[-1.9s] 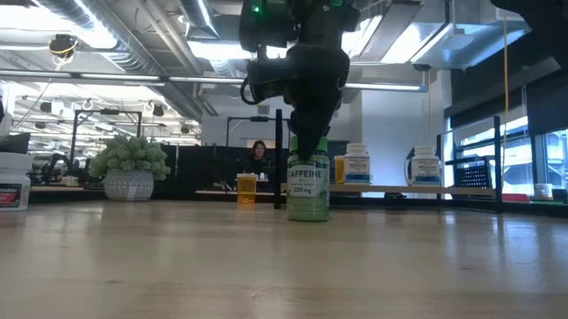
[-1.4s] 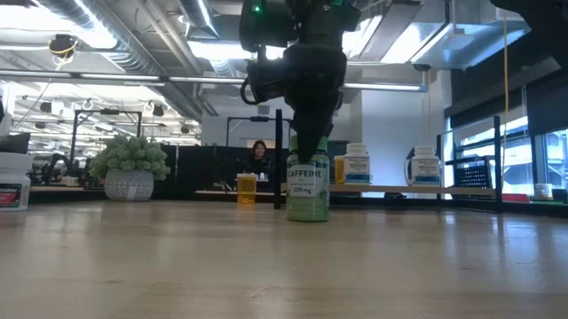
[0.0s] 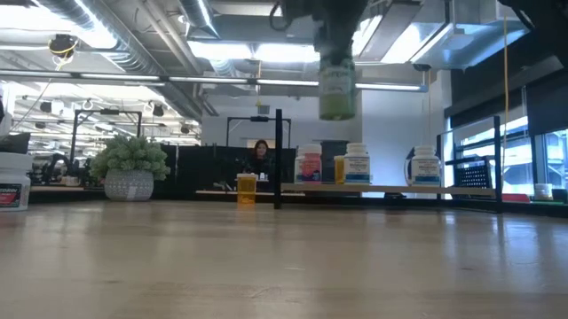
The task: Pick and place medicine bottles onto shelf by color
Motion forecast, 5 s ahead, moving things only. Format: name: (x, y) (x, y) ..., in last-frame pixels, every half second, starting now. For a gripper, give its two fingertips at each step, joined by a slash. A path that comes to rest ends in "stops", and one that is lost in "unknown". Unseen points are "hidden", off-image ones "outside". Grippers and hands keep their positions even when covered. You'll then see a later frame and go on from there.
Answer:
green caffeine bottle: (337, 82) (338, 54) (352, 62) (364, 94) (376, 131) (383, 153) (386, 161) stops
robot's left gripper: outside outside outside (190, 10)/outside (202, 36)/(213, 29) (201, 39)/(214, 33) (204, 37)/(217, 30) stops
robot's right gripper: (337, 67)/(333, 82) (336, 35)/(337, 50) (347, 50)/(350, 60) (378, 83)/(380, 89) (377, 126)/(380, 130) (377, 145)/(380, 148) (383, 154)/(385, 156) (384, 155)/(386, 156) (383, 155)/(386, 156) (385, 156)/(388, 155) (379, 146)/(383, 147)

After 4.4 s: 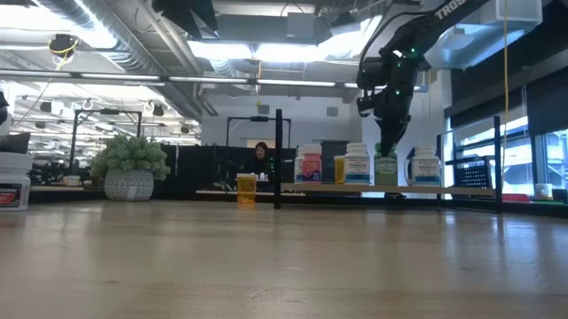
robot's left gripper: (204, 37)/(218, 30) (204, 37)/(218, 30) (202, 39)/(215, 31) (165, 54)/(181, 45) (148, 58)/(172, 49) (199, 60)/(220, 45) (228, 107)/(241, 99) (236, 140)/(239, 139) (247, 166)/(245, 166) (247, 179)/(246, 179) (251, 178)/(251, 179)
robot's right gripper: (383, 155)/(385, 156) (382, 152)/(385, 152) (376, 120)/(380, 123) (355, 55)/(354, 68) (349, 22)/(340, 41) (347, 21)/(339, 40) (347, 21)/(339, 40) (345, 21)/(337, 39) (343, 20)/(335, 38) stops

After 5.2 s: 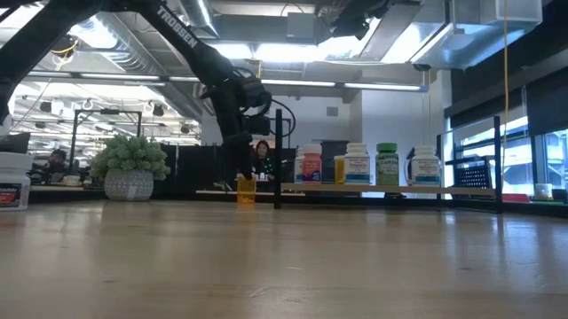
orange pill bottle with white cap: (247, 189) (247, 189) (247, 189) (245, 188) (239, 176) (232, 162) (225, 145) (228, 107) (237, 96) (265, 97) (292, 98)
robot's left gripper: (249, 178)/(250, 180) (248, 179)/(251, 180) (248, 179)/(251, 180) (244, 180)/(246, 180) (236, 181)/(238, 180) (230, 169)/(233, 168) (227, 136)/(229, 133) (230, 99)/(234, 93) (241, 87)/(242, 79) (275, 51)/(276, 41) (302, 47)/(306, 41)
robot's right gripper: (340, 19)/(333, 37) (340, 19)/(333, 37) (340, 19)/(333, 37) (341, 19)/(333, 37) (341, 19)/(333, 37) (341, 19)/(333, 37) (345, 21)/(337, 39) (356, 28)/(348, 46) (361, 29)/(352, 48) (361, 22)/(353, 44) (368, 6)/(360, 29)

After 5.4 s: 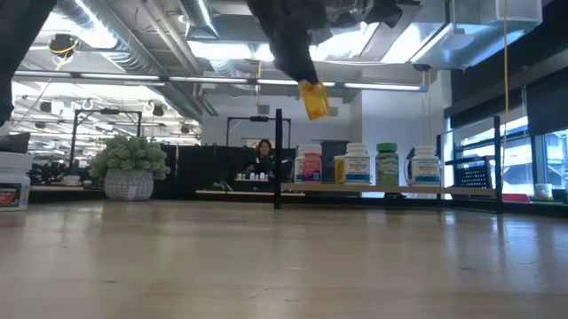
orange pill bottle with white cap: (314, 99) (322, 122) (328, 141) (329, 151) (328, 176) (326, 190) (331, 191) stops
robot's left gripper: (314, 87)/(318, 83) (319, 132)/(322, 130) (331, 126)/(331, 121) (331, 131)/(330, 126) (331, 165)/(331, 161) (331, 176)/(330, 174) (336, 175)/(336, 172) (335, 175)/(337, 172) (335, 169)/(338, 167) (323, 127)/(326, 122) (282, 95)/(283, 86)
robot's right gripper: (373, 0)/(364, 23) (372, 0)/(364, 23) (372, 0)/(363, 22) outside/(375, 19) outside/(374, 17) outside/(374, 14) outside/(374, 14) outside/(374, 14) outside/(374, 14) outside/(373, 14) outside/(370, 16)

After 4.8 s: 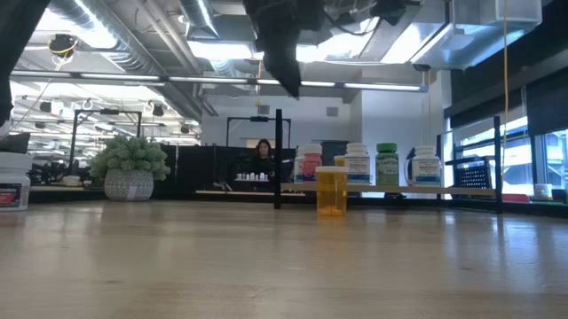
robot's left gripper: (299, 97)/(300, 88) (251, 83)/(255, 71) (221, 81)/(229, 69) (218, 80)/(225, 70) stops
robot's right gripper: outside/(371, 14) outside/(370, 15) outside/(367, 14) (377, 2)/(365, 24) (358, 66)/(339, 77) (353, 115)/(333, 119) (351, 149)/(331, 149) (349, 168)/(329, 166) (344, 165)/(325, 163) (344, 178)/(325, 176) (340, 179)/(326, 176)

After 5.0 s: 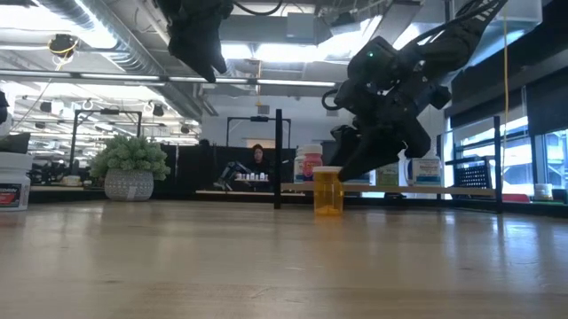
orange pill bottle with white cap: (328, 191) (311, 191) (294, 191) stops
robot's right gripper: (340, 179)/(326, 176) (335, 177)/(328, 176) (334, 176)/(327, 176) (319, 150)/(312, 154) (302, 97)/(301, 110) (295, 80)/(294, 97) (293, 67)/(290, 88) (290, 83)/(293, 105) (294, 145)/(295, 156) (297, 173)/(294, 178) (291, 176)/(289, 180)

